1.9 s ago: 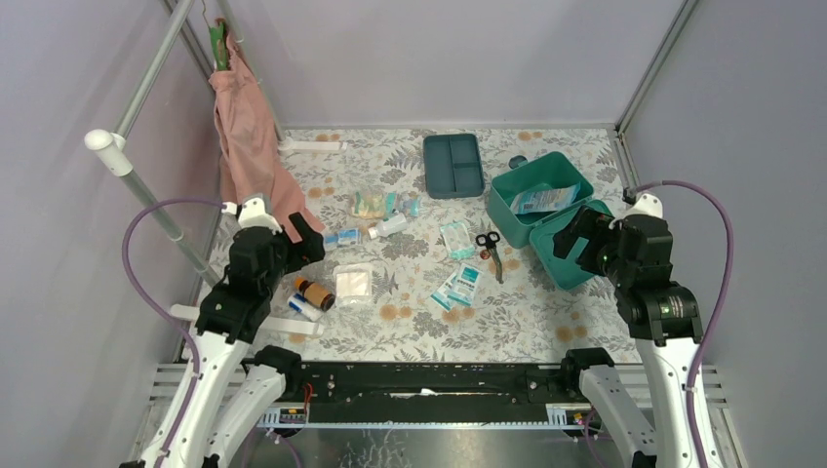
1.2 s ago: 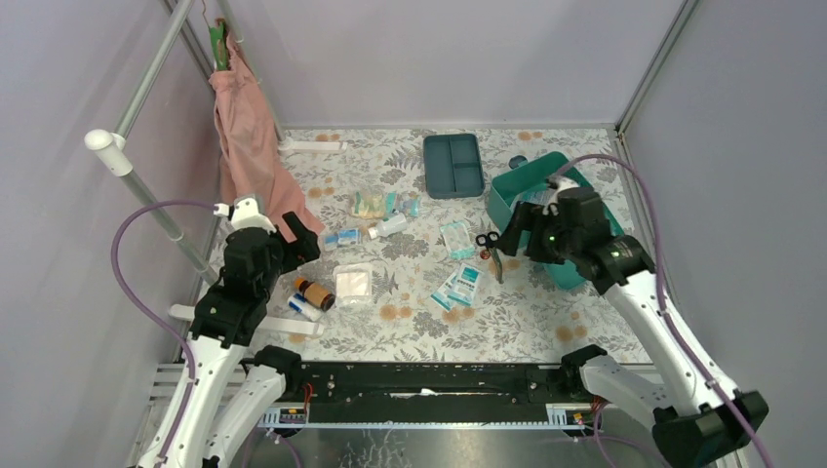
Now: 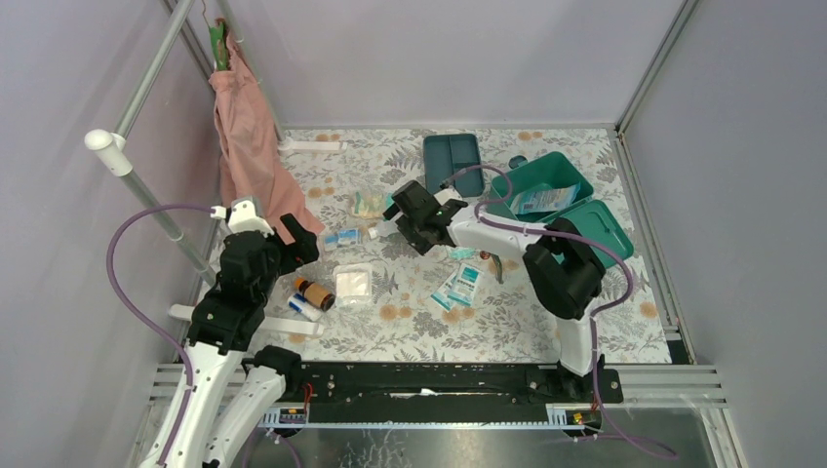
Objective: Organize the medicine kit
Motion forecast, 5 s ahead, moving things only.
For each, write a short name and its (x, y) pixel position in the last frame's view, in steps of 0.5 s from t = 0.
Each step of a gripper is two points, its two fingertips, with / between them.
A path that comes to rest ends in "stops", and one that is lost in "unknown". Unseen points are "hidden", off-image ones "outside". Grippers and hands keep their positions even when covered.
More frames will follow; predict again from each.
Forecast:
clear plastic bottle with white cap: (389, 226) hidden hidden hidden (476, 200) (526, 201) (527, 208) (525, 211) hidden hidden hidden
robot's right gripper: (389, 216)/(410, 241) (383, 216)/(401, 239) (384, 220)/(397, 235) (398, 226)/(413, 233) (488, 162)/(502, 173) (523, 196)/(535, 209) (524, 188)/(543, 205) (447, 159)/(475, 167) (374, 194)/(397, 196) (368, 192)/(389, 194) (376, 199)/(382, 200)

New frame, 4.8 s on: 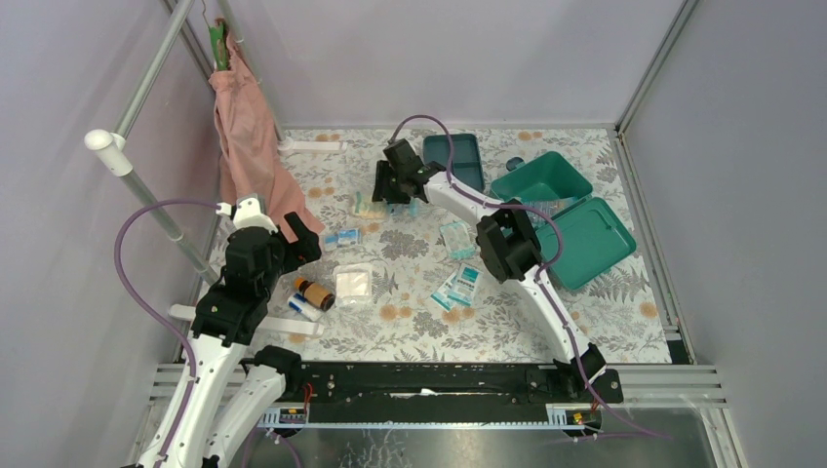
yellowish packet: (370, 204) (389, 195) (434, 171) (524, 179) (533, 195) (534, 202) (534, 204) hidden hidden hidden hidden
robot's right gripper: (373, 199)/(387, 201) (379, 198)/(382, 198) (435, 165)/(436, 165) (553, 177)/(554, 177) (546, 187)/(549, 187) (530, 180)/(547, 177) (466, 160)/(482, 163) (415, 198)/(432, 202) (407, 200)/(425, 205) (411, 202)/(425, 206) (416, 204)/(419, 204)

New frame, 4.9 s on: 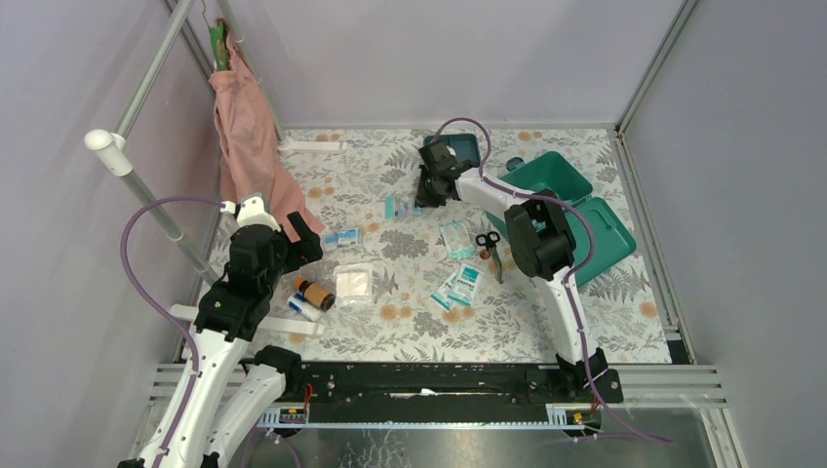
small clear bag with teal strip: (404, 207) (407, 206) (506, 171) (528, 191) (537, 203) (538, 206) hidden (538, 206) stops
robot's right gripper: (416, 204)/(419, 205) (425, 195)/(425, 195) (526, 168)/(526, 168) (560, 186)/(560, 186) (551, 189)/(559, 190) (498, 180)/(515, 183) (423, 226)/(442, 230) (374, 237)/(392, 241) (354, 226)/(369, 232) (349, 237)/(357, 240) (359, 239)/(359, 239)

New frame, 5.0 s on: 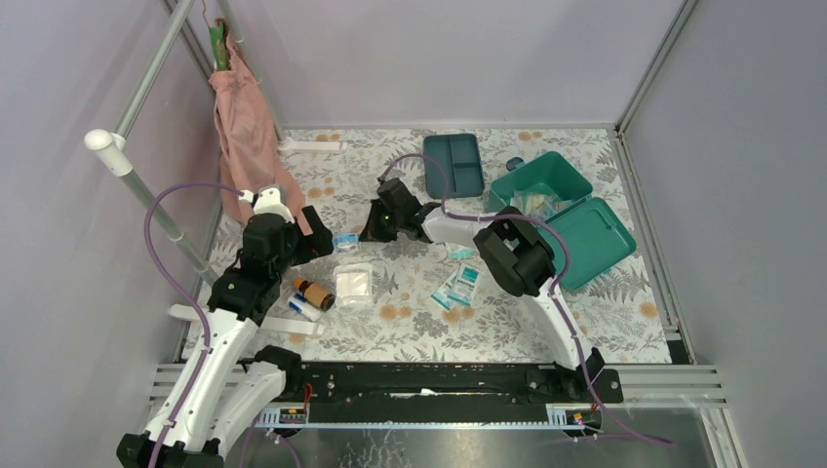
small blue and white packet: (344, 243) (415, 227) (487, 210) (544, 198) (538, 207) (534, 213) (534, 213) hidden (534, 213) stops
robot's left gripper: (295, 241)/(331, 232) (296, 241)/(332, 232) (296, 241)/(332, 232) (297, 242)/(333, 233) (297, 242)/(333, 233) (297, 242)/(333, 233) (282, 239)/(319, 228) (278, 247)/(315, 233) stops
robot's right gripper: (361, 238)/(361, 238) (399, 212)/(399, 212) (523, 174)/(523, 174) (541, 175)/(541, 175) (545, 186)/(560, 188) (525, 173)/(552, 178) (514, 182)/(543, 189) (434, 231)/(460, 231) (376, 286)/(400, 284) (358, 278)/(379, 280) (361, 279)/(371, 280)

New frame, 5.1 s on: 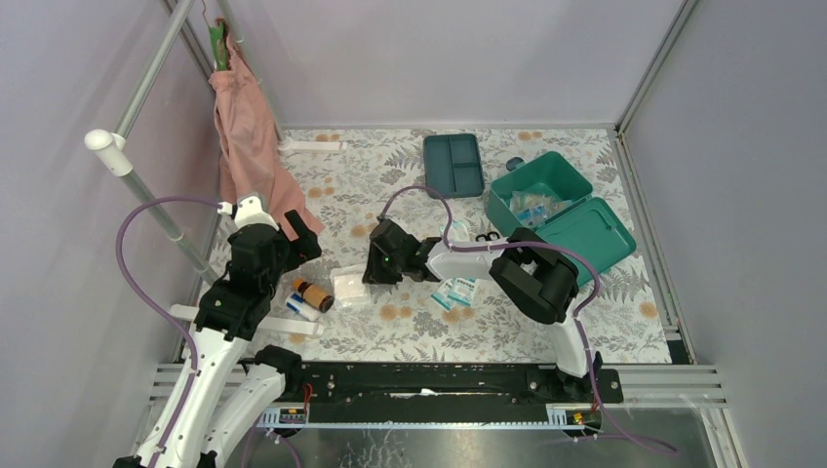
white gauze packet: (350, 286) (426, 241) (501, 196) (550, 175) (552, 183) (549, 190) hidden hidden (541, 194) stops
robot's left gripper: (278, 247)/(315, 233) (278, 247)/(316, 233) (279, 247)/(316, 233) (279, 247)/(316, 233) (279, 248)/(316, 234) (280, 249)/(317, 235) (267, 257)/(302, 236) (257, 263)/(292, 241) stops
robot's right gripper: (363, 279)/(370, 280) (383, 271)/(383, 271) (505, 194)/(505, 194) (577, 167)/(577, 167) (572, 174)/(575, 176) (556, 171)/(570, 181) (444, 214)/(467, 214) (334, 282)/(356, 272) (307, 299)/(328, 286) (310, 299)/(329, 288) (328, 291)/(343, 281)

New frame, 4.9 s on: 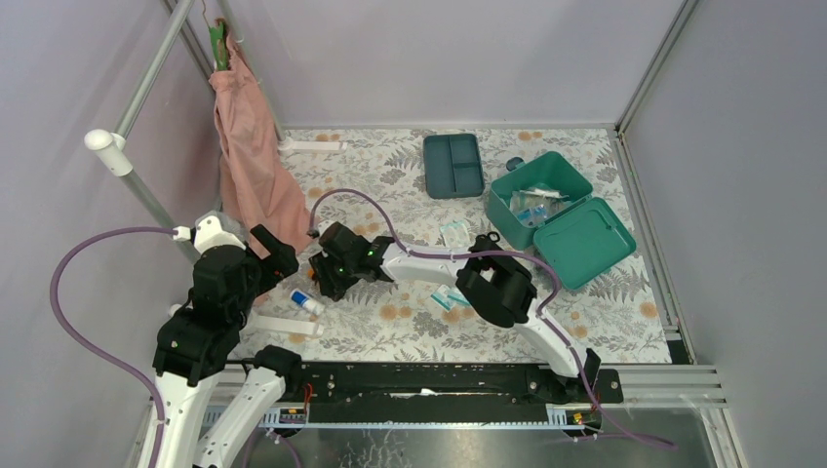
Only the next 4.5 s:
brown medicine bottle: (324, 283) hidden (430, 219) hidden (522, 194) stops
robot's left gripper: (256, 266)/(293, 246) (257, 266)/(293, 246) (267, 268)/(302, 249) (272, 267)/(308, 249) (276, 269)/(311, 251) (280, 276)/(308, 249) (283, 301)/(306, 270) (288, 305)/(311, 277) (296, 298)/(323, 273) (311, 292)/(341, 272)
robot's right gripper: (323, 292)/(338, 283) (371, 284)/(386, 275) (448, 204)/(465, 204) (538, 184)/(552, 193) (530, 177)/(549, 191) (531, 166)/(551, 179) (515, 206)/(533, 215) (514, 216)/(532, 225) stops

